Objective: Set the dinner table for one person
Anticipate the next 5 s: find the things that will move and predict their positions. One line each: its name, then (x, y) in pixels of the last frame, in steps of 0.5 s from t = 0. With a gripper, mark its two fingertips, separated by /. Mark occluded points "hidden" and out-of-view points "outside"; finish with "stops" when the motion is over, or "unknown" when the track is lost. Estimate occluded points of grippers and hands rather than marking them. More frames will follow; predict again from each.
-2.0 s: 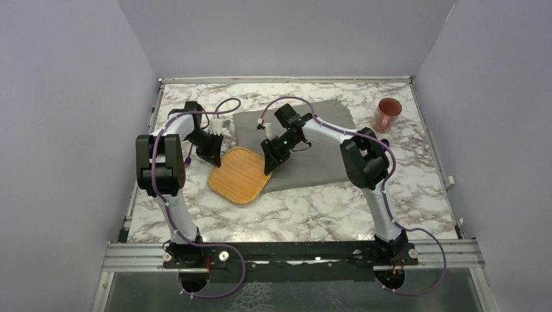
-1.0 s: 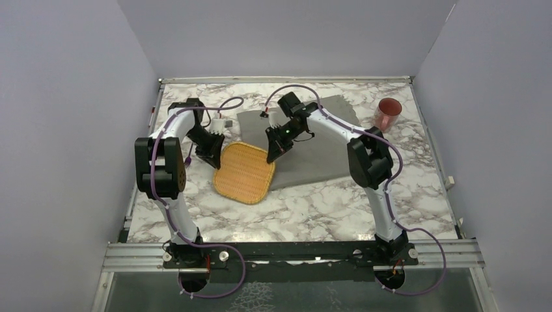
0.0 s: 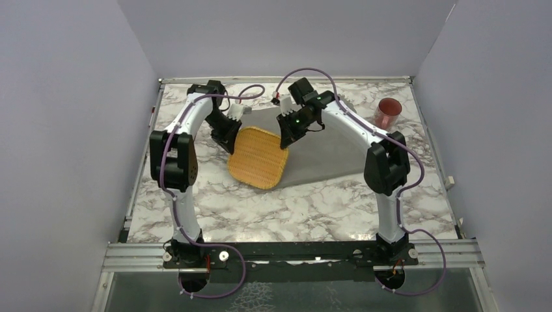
woven orange square plate: (258, 158) (273, 143) (282, 143) (287, 146) (295, 151) (305, 156) (303, 157) stops
robot's left gripper: (233, 152)/(234, 153) (250, 136)/(251, 137) (261, 135)/(262, 136) (268, 137)/(269, 137) (273, 138)/(274, 138) (284, 145)/(285, 145) (281, 141)/(284, 142) (281, 130)/(287, 133) (260, 133)/(266, 134) (259, 133)/(264, 134) (252, 136)/(257, 138)
robot's right gripper: (281, 147)/(282, 146) (295, 135)/(296, 135) (305, 136)/(306, 135) (313, 140)/(314, 140) (319, 144)/(321, 143) (316, 145)/(321, 143) (315, 140)/(320, 138) (313, 137)/(318, 134) (320, 137)/(325, 135) (331, 134)/(337, 132) (329, 133)/(335, 132)

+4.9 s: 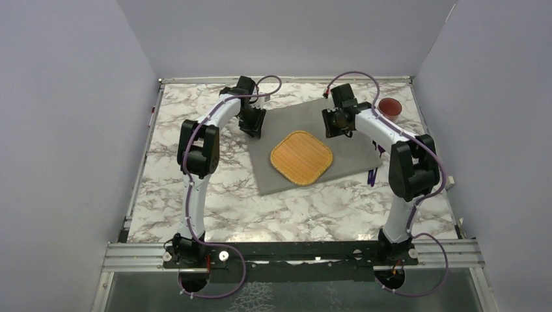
woven orange square plate: (302, 158) (293, 157) (290, 157) (288, 164) (286, 172) (286, 174) (286, 174) (286, 174) (286, 174) (285, 174) (278, 173)
grey placemat: (313, 145) (305, 144) (303, 144) (301, 150) (299, 158) (300, 160) (300, 160) (300, 160) (300, 160) (299, 160) (293, 160)
robot's left gripper: (253, 136)/(258, 138) (245, 135)/(251, 137) (241, 136)/(247, 138) (240, 137)/(245, 139) (236, 146)/(241, 148) (228, 147)/(234, 149) (237, 136)/(242, 138) (256, 140)/(260, 142) (254, 145)/(257, 146) (251, 145)/(255, 146) (245, 143)/(248, 145)
robot's right gripper: (328, 136)/(334, 134) (334, 132)/(339, 131) (335, 142)/(340, 141) (338, 158)/(341, 157) (342, 169)/(344, 168) (341, 172)/(343, 171) (341, 172)/(343, 171) (341, 173)/(342, 172) (340, 175)/(342, 174) (338, 176)/(339, 175) (330, 178)/(332, 177)

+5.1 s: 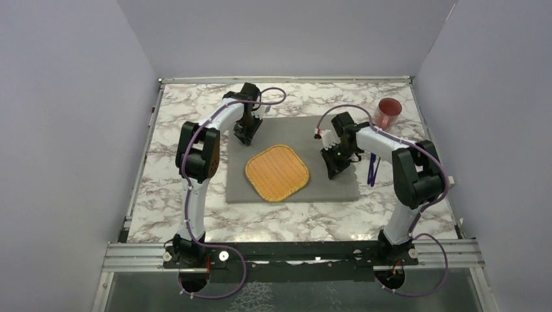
woven orange square plate: (277, 173) (275, 173) (275, 173) (275, 173) (275, 173) (273, 173) (274, 173) (278, 172) (280, 171) (283, 167) (284, 162)
robot's left gripper: (244, 143)/(247, 145) (240, 143)/(245, 145) (244, 135)/(250, 138) (248, 152)/(253, 154) (249, 151)/(254, 154) (248, 152)/(254, 155) (248, 152)/(253, 155) (244, 146)/(250, 148) (244, 153)/(250, 156) (244, 160)/(249, 162) (244, 161)/(249, 164)
robot's right gripper: (329, 178)/(331, 177) (324, 179)/(331, 174) (308, 173)/(315, 167) (302, 175)/(308, 171) (300, 174)/(305, 171) (300, 175)/(302, 174) (301, 173)/(302, 172) (305, 169)/(306, 168) (307, 165)/(309, 164) (310, 158)/(312, 157) (310, 150)/(312, 149)

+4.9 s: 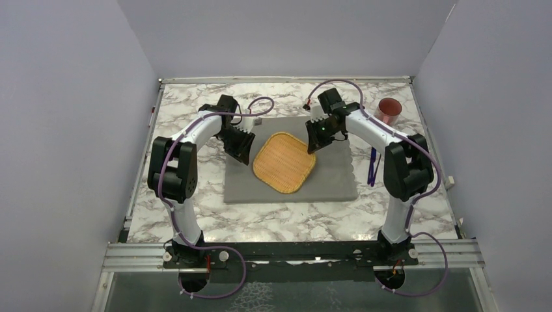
robot's left gripper: (244, 161)/(249, 164) (244, 162)/(249, 164) (244, 162)/(249, 164) (244, 159)/(249, 161) (250, 162)/(255, 163) (253, 164)/(257, 166) (255, 164)/(259, 165) (256, 164)/(258, 164) (257, 160)/(259, 161) (257, 155)/(259, 156) (257, 152)/(259, 153)
robot's right gripper: (310, 151)/(312, 150) (309, 150)/(311, 149) (310, 152)/(312, 151) (311, 150)/(321, 145) (314, 154)/(322, 150) (312, 159)/(321, 154) (311, 161)/(320, 156) (310, 162)/(315, 160) (311, 163)/(315, 162) (312, 162)/(315, 160) (311, 159)/(314, 158)

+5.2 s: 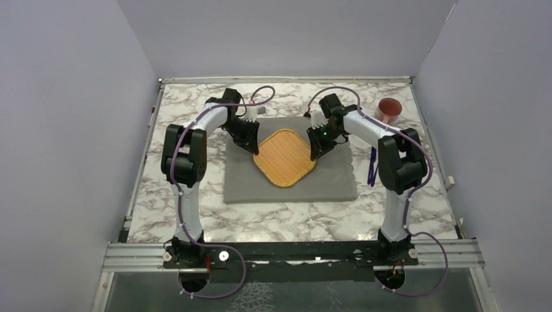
robot's left gripper: (257, 153)/(259, 153) (257, 154)/(258, 154) (256, 155)/(258, 155) (255, 156)/(257, 157) (255, 156)/(259, 157) (253, 155)/(259, 157) (249, 153)/(258, 156) (246, 152)/(256, 156) (244, 144)/(254, 148) (230, 128)/(241, 134) (221, 138)/(232, 142)
robot's right gripper: (311, 159)/(314, 157) (311, 158)/(313, 157) (310, 157)/(312, 156) (309, 155)/(311, 154) (305, 155)/(311, 153) (305, 157)/(312, 153) (306, 156)/(314, 153) (307, 154)/(315, 150) (315, 145)/(324, 141) (345, 126)/(356, 122) (374, 118)/(386, 117)

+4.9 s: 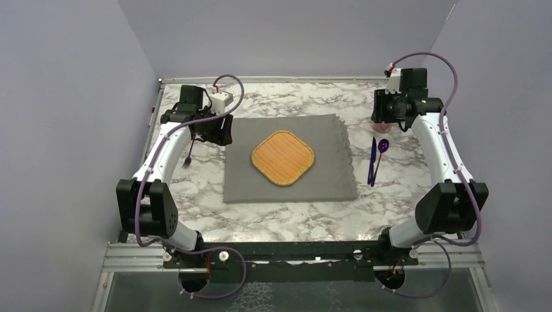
robot's right gripper: (372, 118)/(383, 117) (396, 116)/(407, 117) (391, 119)/(400, 121) (391, 117)/(400, 120) (394, 112)/(403, 115) (394, 113)/(403, 116) (394, 114)/(401, 117) (396, 117)/(398, 118) (396, 117)/(398, 118) (393, 121)/(394, 121) (387, 118)/(389, 118)

